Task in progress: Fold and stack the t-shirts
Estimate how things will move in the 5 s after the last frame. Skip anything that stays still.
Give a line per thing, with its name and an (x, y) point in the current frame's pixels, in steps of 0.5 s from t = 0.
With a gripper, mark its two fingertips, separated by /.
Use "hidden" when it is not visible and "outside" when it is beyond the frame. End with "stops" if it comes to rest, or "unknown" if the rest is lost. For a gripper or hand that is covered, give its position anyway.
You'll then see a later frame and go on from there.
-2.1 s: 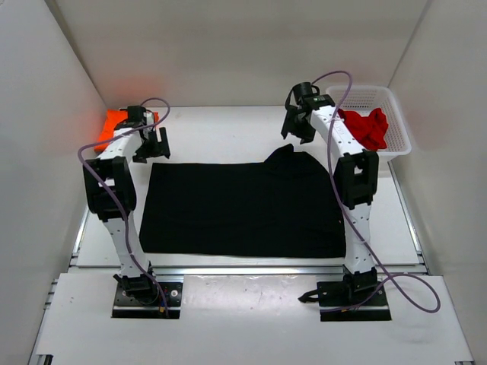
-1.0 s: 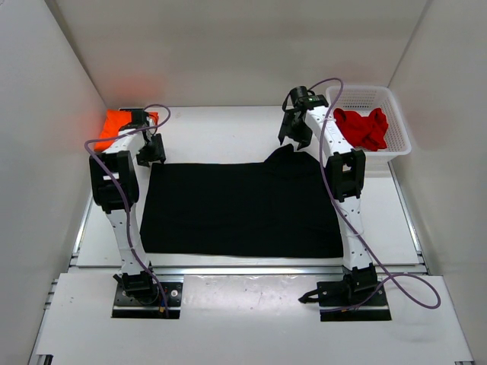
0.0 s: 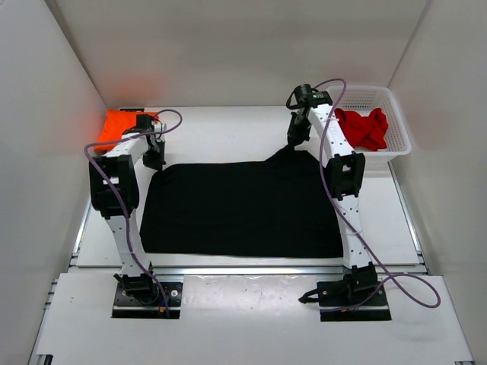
black t-shirt: (243, 207) (245, 211) (247, 218) stops
robot's left gripper: (161, 169)/(162, 169) (152, 169)/(153, 169) (156, 179)/(157, 180) (158, 190)/(158, 191) (152, 193)/(152, 194) (143, 193)/(153, 211) (124, 174)/(143, 188) (150, 168)/(168, 183) (153, 171)/(171, 186) (216, 176)/(225, 198) (281, 207)/(284, 221)
robot's right gripper: (289, 147)/(289, 147) (302, 190)/(302, 190) (298, 210)/(298, 210) (291, 217)/(291, 217) (294, 216)/(294, 216) (285, 220)/(289, 222) (302, 186)/(310, 189) (296, 178)/(305, 180) (297, 185)/(297, 185) (312, 202)/(312, 202) (318, 216)/(318, 216)

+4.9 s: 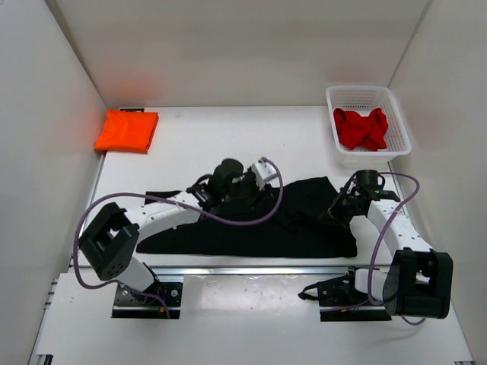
robot's left gripper: (269, 187)/(276, 200) (299, 210)/(296, 231) (298, 232)/(292, 244) (302, 222)/(297, 234) (299, 223)/(296, 231) (298, 227)/(295, 234) (297, 226)/(296, 229) (292, 223)/(291, 225) (285, 226)/(284, 228) (278, 238)/(277, 240) (277, 241)/(276, 244)
robot's right gripper: (318, 219)/(318, 219) (319, 213)/(319, 213) (319, 216)/(319, 216) (318, 216)/(318, 216) (317, 216)/(317, 216) (317, 216)/(317, 216) (318, 216)/(318, 216) (331, 212)/(331, 212) (331, 225)/(331, 225) (325, 241)/(325, 241) (325, 244)/(326, 246)

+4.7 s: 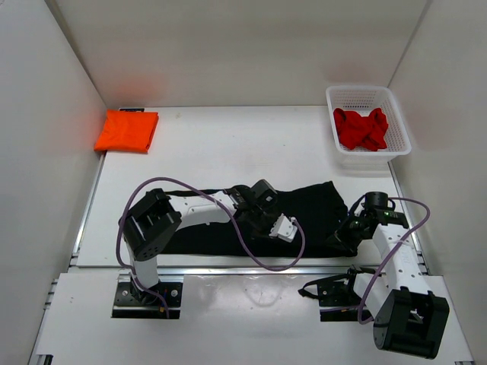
black t-shirt: (248, 221) (248, 221) (248, 221) (247, 221) (243, 219) (228, 209) (224, 205) (224, 204) (222, 204) (211, 199) (205, 196)
robot's left gripper: (277, 241)/(276, 242) (278, 235)/(271, 250) (249, 164)/(258, 185) (146, 175)/(164, 188) (138, 191)/(147, 199) (124, 208)/(134, 215) (122, 208)/(135, 217) (124, 212)/(137, 221) (124, 211)/(138, 221) (130, 210)/(144, 221) (151, 215)/(163, 227)
robot's right gripper: (325, 243)/(325, 243) (323, 242)/(329, 248) (327, 203)/(335, 209) (321, 192)/(331, 195) (318, 192)/(318, 192) (288, 164)/(291, 164) (286, 126)/(301, 129) (315, 190)/(322, 194) (314, 181)/(320, 185) (288, 152)/(288, 153) (284, 115)/(298, 119)

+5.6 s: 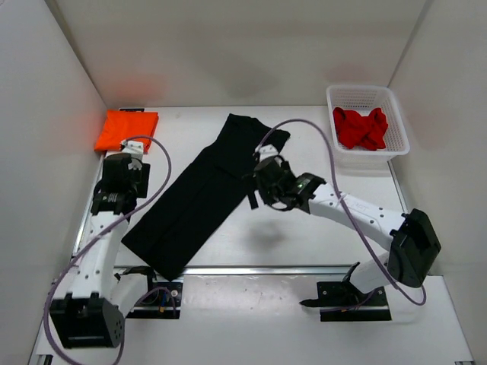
black t-shirt: (205, 195) (205, 195) (205, 195) (205, 195) (205, 195) (205, 195) (205, 195) (205, 195) (222, 195) (236, 194) (240, 194)
robot's left gripper: (111, 182)/(137, 184) (71, 204)/(105, 192) (81, 202)/(115, 193) (92, 198)/(126, 196) (89, 198)/(124, 196) (87, 199)/(122, 197) (85, 201)/(120, 199) (85, 202)/(120, 200) (82, 202)/(118, 199) (128, 201)/(157, 210) (171, 202)/(193, 217)
robot's right gripper: (252, 200)/(277, 190) (221, 249)/(246, 240) (197, 256)/(198, 256) (171, 261)/(183, 262) (180, 265)/(192, 266) (184, 267)/(191, 269) (178, 269)/(187, 272) (181, 271)/(181, 271) (224, 257)/(224, 257) (262, 259)/(262, 259) (274, 257)/(283, 261)

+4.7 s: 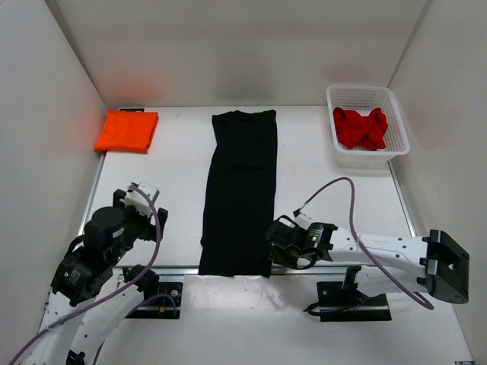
black t-shirt: (240, 194) (240, 194) (240, 194) (240, 194) (240, 194) (240, 194) (240, 194) (240, 194) (240, 190) (242, 175) (243, 166)
robot's left gripper: (141, 201)/(168, 214) (182, 230)/(201, 242) (183, 259)/(199, 255) (189, 254)/(206, 255) (195, 261)/(211, 261) (205, 262)/(216, 261) (199, 274)/(209, 273) (204, 273)/(208, 272) (212, 260)/(214, 259) (219, 223)/(221, 222) (214, 173)/(215, 172)
robot's right gripper: (270, 258)/(273, 260) (271, 261)/(283, 264) (277, 253)/(289, 255) (278, 259)/(290, 260) (270, 261)/(282, 262) (267, 265)/(279, 266) (264, 269)/(274, 270) (265, 271)/(271, 272) (265, 263)/(265, 263) (269, 218)/(269, 218) (270, 175)/(270, 175)

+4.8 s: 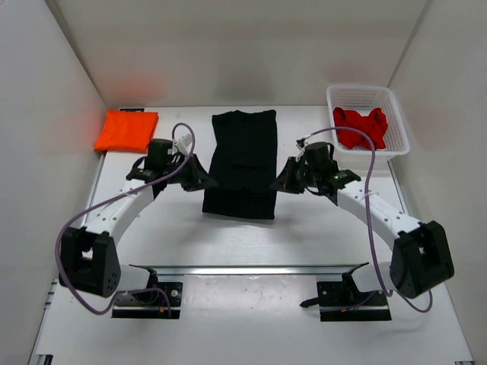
black t-shirt: (243, 167) (243, 165) (243, 164) (243, 163) (243, 163) (243, 163) (243, 163) (243, 163) (243, 163) (243, 163) (235, 177)
robot's left gripper: (216, 185)/(217, 184) (215, 169)/(217, 168) (214, 163)/(219, 162) (196, 148)/(210, 146) (179, 176)/(193, 173) (173, 178)/(188, 175) (172, 179)/(187, 175) (195, 199)/(211, 199) (200, 200)/(215, 198) (207, 201)/(212, 200) (204, 221)/(207, 220)
robot's right gripper: (271, 187)/(271, 187) (270, 172)/(270, 172) (269, 166)/(269, 166) (268, 149)/(270, 149) (234, 187)/(234, 187) (242, 179)/(242, 179) (247, 150)/(247, 150) (258, 162)/(270, 159) (266, 207)/(279, 209) (267, 211)/(270, 212) (273, 220)/(273, 220)

